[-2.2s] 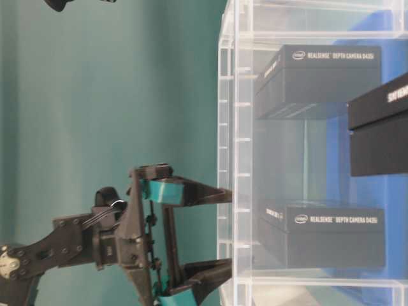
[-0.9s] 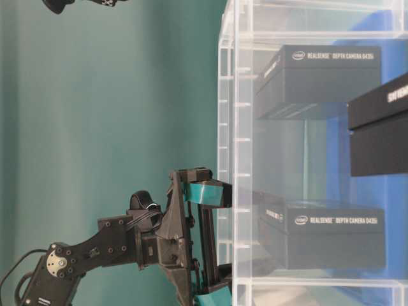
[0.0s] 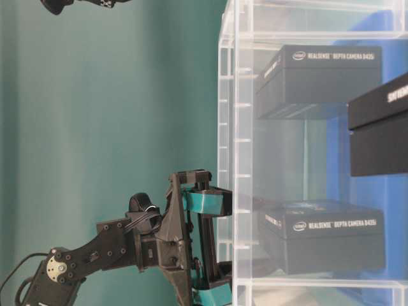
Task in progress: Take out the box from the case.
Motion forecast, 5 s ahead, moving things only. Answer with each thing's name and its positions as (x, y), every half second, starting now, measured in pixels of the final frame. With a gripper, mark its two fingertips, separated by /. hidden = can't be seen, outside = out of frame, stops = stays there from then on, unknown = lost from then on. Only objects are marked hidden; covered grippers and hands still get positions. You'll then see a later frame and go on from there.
black RealSense camera box: (321, 237) (314, 238) (237, 239) (152, 251) (120, 254) (120, 254) (120, 254) (120, 254) (118, 254) (110, 260) (111, 282)
left gripper: (286, 206)/(289, 259) (279, 207)/(281, 260) (199, 207)/(203, 265) (120, 221)/(123, 284) (96, 224)/(97, 289) (96, 224)/(97, 289) (96, 224)/(97, 289) (97, 224)/(98, 289) (93, 223)/(93, 291) (80, 230)/(78, 296) (68, 257)/(62, 305)

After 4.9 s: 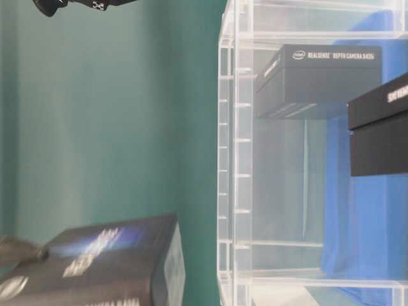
black RealSense camera box: (92, 281) (188, 289) (283, 297) (367, 303) (379, 295) (386, 291) stops
left gripper: (48, 254)/(41, 305) (153, 272)/(149, 305) (259, 291)/(257, 305) (358, 305)/(356, 305) (399, 305)/(393, 305) (407, 301)/(406, 305) (403, 292)/(399, 305) (280, 283)/(275, 305) (142, 284)/(137, 305) outside outside

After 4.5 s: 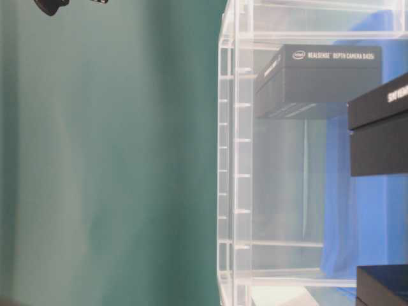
right gripper: outside outside outside outside outside outside (206, 62)/(211, 19) (214, 109)/(222, 49) (216, 117)/(224, 58) (221, 120)/(229, 61) (222, 120)/(229, 62)

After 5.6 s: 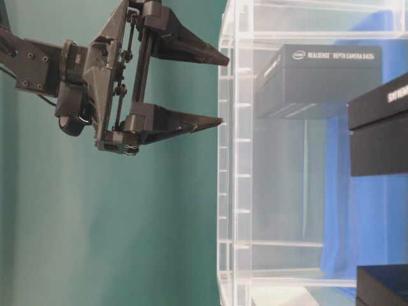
black RealSense camera box: (318, 82) (318, 82) (318, 82) (318, 82) (318, 81) (318, 80) (318, 80) (299, 68) (240, 71) (174, 61) (155, 58)
right gripper: (222, 120)/(229, 62) (236, 119)/(242, 60) (255, 117)/(260, 60) (277, 115)/(281, 59) (291, 111)/(294, 60) (291, 109)/(294, 62) (291, 109)/(294, 62) (271, 99)/(272, 50) (213, 103)/(214, 51) (153, 96)/(155, 42) (135, 94)/(138, 38)

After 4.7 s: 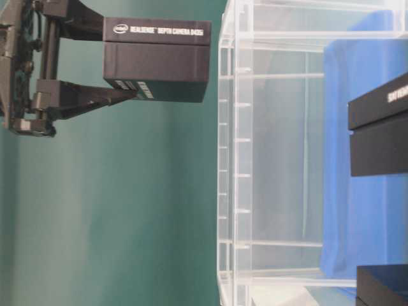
black RealSense camera box: (157, 59) (154, 58) (154, 58) (152, 57) (150, 57) (139, 39) (135, 15) (213, 13) (283, 13) (343, 12) (379, 12)
right gripper: (137, 94)/(140, 39) (135, 94)/(138, 38) (135, 94)/(138, 38) (132, 94)/(135, 37) (129, 95)/(132, 36) (115, 74)/(119, 17) (97, 31)/(101, 0) (166, 19)/(169, 0) (264, 15)/(264, 0) (354, 5)/(352, 0) (405, 1)/(402, 0)

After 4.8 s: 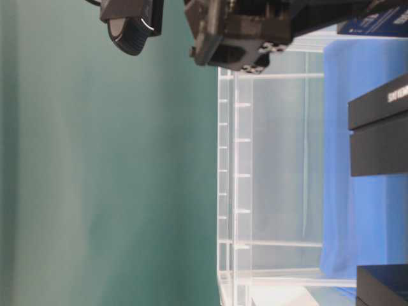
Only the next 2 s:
black RealSense camera box: (377, 11) (381, 13) (385, 15) stops
right gripper: (405, 0)/(402, 0) (406, 3)/(403, 0) (407, 6)/(405, 0) (279, 9)/(275, 0) (119, 11)/(115, 0)

